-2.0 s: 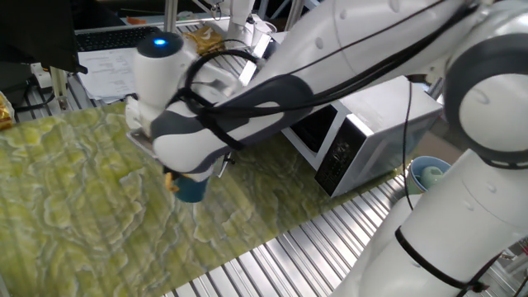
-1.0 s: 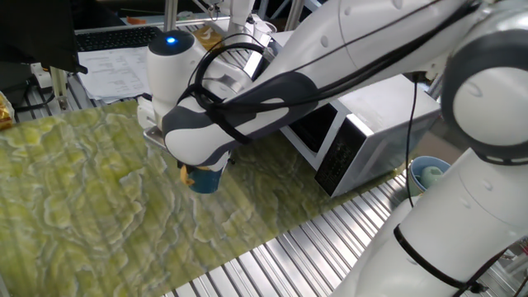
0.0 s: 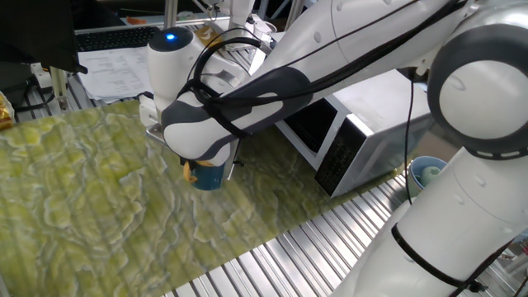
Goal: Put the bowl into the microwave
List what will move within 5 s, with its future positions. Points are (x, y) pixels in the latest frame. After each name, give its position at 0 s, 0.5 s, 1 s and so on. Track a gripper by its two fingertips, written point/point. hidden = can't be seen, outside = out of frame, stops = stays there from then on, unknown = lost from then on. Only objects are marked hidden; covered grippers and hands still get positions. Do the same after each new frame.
teal mug with yellow handle: (205, 170) (197, 169) (188, 154) (179, 133) (176, 108) (187, 91) (198, 75) (209, 62) (219, 50) (228, 49) (239, 49)
gripper: (190, 165)/(187, 163) (180, 164)/(177, 162) (160, 149)/(157, 147) (153, 127)/(150, 125) (156, 103)/(152, 102) (171, 82)/(167, 80) (180, 70)/(176, 68) (190, 58)/(186, 57) (206, 47)/(202, 47) (214, 48)/(210, 47) (227, 49)/(223, 49)

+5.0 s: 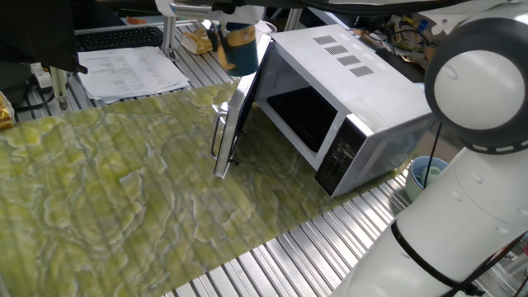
teal mug with yellow handle: (239, 49) (251, 50) (257, 52) (256, 55) (263, 55) (271, 59) (279, 72) (277, 80) (269, 94) (258, 106) (249, 113)
microwave door: (242, 107) (242, 107) (242, 107) (242, 107) (242, 107) (242, 107) (242, 107) (242, 107) (237, 106) (228, 101) (222, 98)
gripper: (224, 49)/(220, 48) (234, 50)/(230, 50) (241, 53)/(237, 53) (243, 55)/(239, 55) (241, 56)/(237, 56) (268, 53)/(264, 53) (270, 70)/(266, 70) (265, 81)/(261, 81) (259, 89)/(256, 88) (247, 105)/(244, 104) (235, 109)/(231, 108)

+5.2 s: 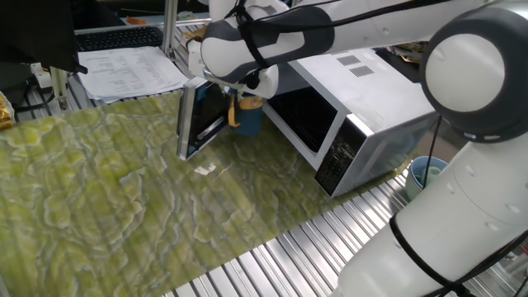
teal mug with yellow handle: (246, 115) (237, 115) (214, 109) (203, 108) (207, 110) (220, 113) (224, 114) (229, 115) (239, 117) (250, 119) (250, 121)
microwave door: (221, 97) (224, 99) (216, 94) (211, 89) stops
gripper: (233, 110)/(230, 109) (225, 110)/(222, 109) (208, 105)/(204, 103) (184, 100)/(181, 98) (191, 104)/(188, 103) (211, 109)/(207, 107) (214, 111)/(211, 110) (217, 111)/(213, 110) (227, 113)/(224, 112) (237, 116)/(234, 114) (241, 117)/(237, 116)

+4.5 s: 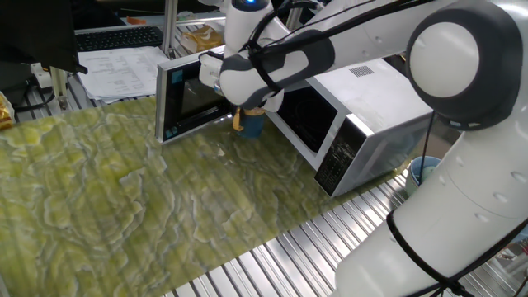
teal mug with yellow handle: (250, 119) (250, 121) (249, 124) (251, 126) (266, 124) (280, 124) (286, 125) (291, 123) (296, 120) stops
gripper: (237, 116)/(234, 114) (241, 117)/(237, 116) (239, 119)/(236, 118) (241, 120)/(238, 118) (257, 119)/(254, 117) (273, 120)/(270, 119) (275, 121)/(272, 120) (284, 119)/(281, 118) stops

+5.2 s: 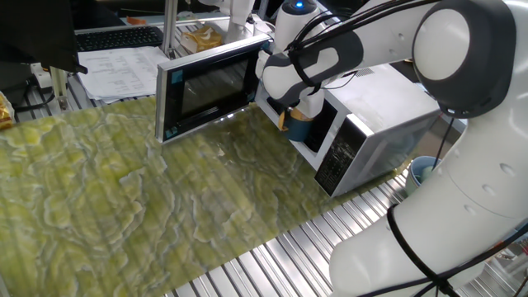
gripper: (284, 117)/(282, 115) (285, 117)/(283, 115) (294, 117)/(292, 115) stops

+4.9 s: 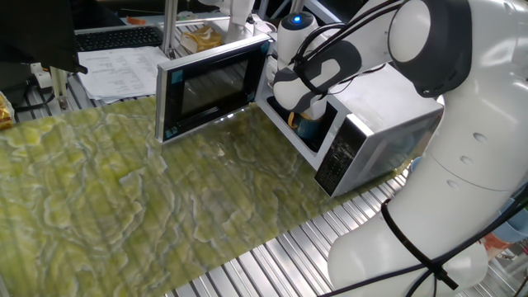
gripper: (294, 116)/(292, 114) (294, 116)/(292, 114) (294, 116)/(292, 114) (299, 121)/(280, 104) (288, 117)/(268, 100) (280, 118)/(261, 100) (278, 118)/(259, 100) (276, 119)/(257, 101) stops

